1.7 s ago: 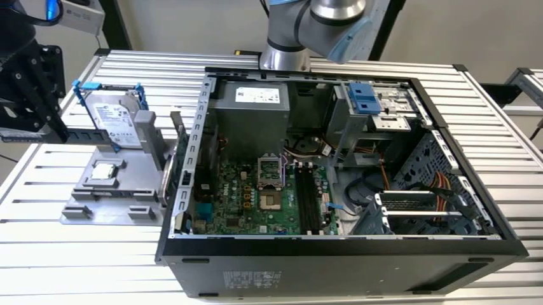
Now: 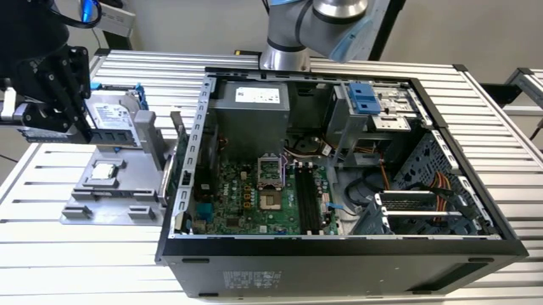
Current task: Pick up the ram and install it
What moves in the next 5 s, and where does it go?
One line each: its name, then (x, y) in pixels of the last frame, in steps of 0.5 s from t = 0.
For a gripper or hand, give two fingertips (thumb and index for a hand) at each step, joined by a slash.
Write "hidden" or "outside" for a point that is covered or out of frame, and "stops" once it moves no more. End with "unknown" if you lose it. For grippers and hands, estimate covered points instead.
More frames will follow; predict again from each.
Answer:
RAM stick: (79, 136) (80, 136) (81, 136) (84, 136) (88, 136) (92, 136) (98, 136) (104, 136) (110, 136) (115, 136) (119, 136)
gripper: (84, 138)/(84, 138) (84, 138)/(84, 138) (86, 138)/(86, 138) (90, 138)/(90, 138) (95, 138)/(95, 138) (99, 138)/(99, 138) (104, 138)/(104, 138) (110, 139)/(110, 139) (117, 139)/(117, 139) (122, 139)/(122, 139) (126, 139)/(126, 139)

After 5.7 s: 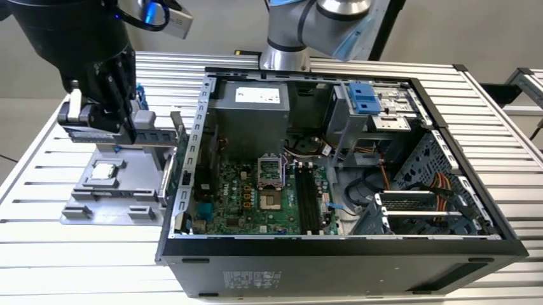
RAM stick: (121, 136) (123, 136) (126, 136) (130, 136) (135, 136) (140, 136) (145, 136) (151, 136) (156, 136) (161, 136) (166, 137)
gripper: (128, 139)/(128, 139) (130, 139)/(130, 139) (133, 139)/(133, 139) (138, 139)/(138, 139) (142, 139)/(142, 139) (147, 139)/(147, 139) (152, 139)/(152, 139) (158, 139)/(158, 139) (163, 139)/(163, 139) (168, 139)/(168, 139) (173, 139)/(173, 139)

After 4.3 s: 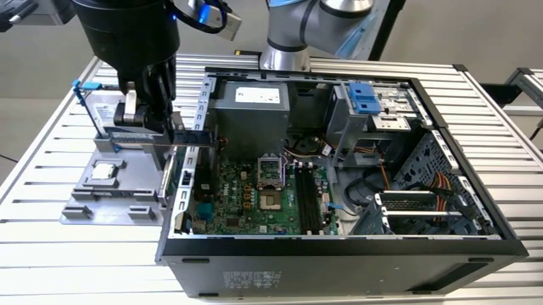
RAM stick: (160, 136) (164, 137) (169, 137) (174, 137) (179, 137) (184, 137) (190, 137) (195, 137) (202, 137) (210, 137) (214, 137)
gripper: (166, 139)/(166, 139) (171, 139)/(171, 139) (176, 139)/(176, 139) (181, 139)/(181, 139) (185, 139)/(185, 139) (190, 139)/(190, 139) (196, 140)/(196, 140) (201, 140)/(201, 140) (206, 140)/(206, 140) (212, 140)/(212, 140) (219, 140)/(219, 140)

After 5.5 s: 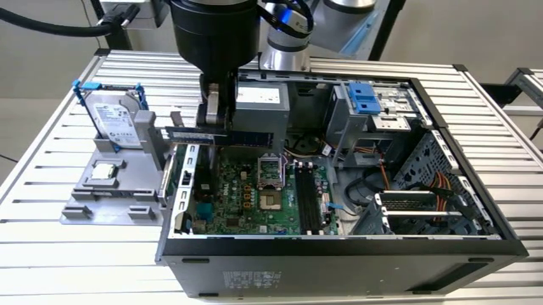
RAM stick: (221, 137) (227, 137) (233, 137) (240, 137) (246, 137) (252, 137) (256, 136) (259, 135) (264, 133) (269, 132) (276, 130)
gripper: (225, 140)/(225, 140) (232, 140)/(232, 140) (238, 140)/(238, 140) (245, 140)/(245, 140) (251, 140)/(251, 140) (256, 140)/(256, 140) (261, 140)/(261, 140) (264, 138)/(264, 138) (268, 136)/(268, 136) (275, 135)/(275, 135) (281, 133)/(281, 133)

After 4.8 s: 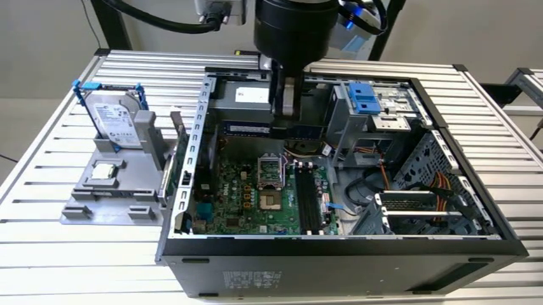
RAM stick: (273, 130) (280, 129) (287, 127) (294, 125) (301, 123) (308, 122) (316, 120) (322, 119) (333, 119) (341, 119) (348, 119)
gripper: (278, 134)/(278, 134) (284, 132)/(284, 132) (290, 129)/(290, 129) (296, 127)/(296, 127) (302, 126)/(302, 126) (309, 124)/(309, 124) (317, 123)/(317, 123) (325, 122)/(325, 122) (334, 122)/(334, 122) (342, 121)/(342, 121) (349, 121)/(349, 121)

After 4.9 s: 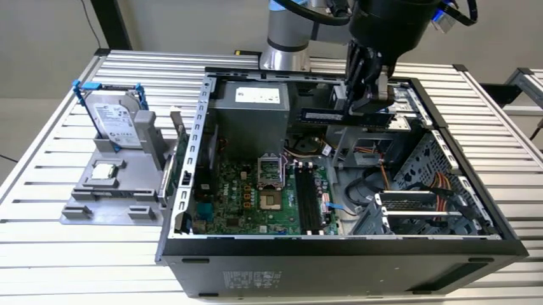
RAM stick: (347, 119) (353, 119) (357, 119) stops
human hand: outside outside outside outside outside outside outside outside outside (122, 33)/(134, 37) (164, 36)/(175, 41)
gripper: (347, 121)/(347, 121) (353, 121)/(353, 121) (358, 121)/(358, 121) stops

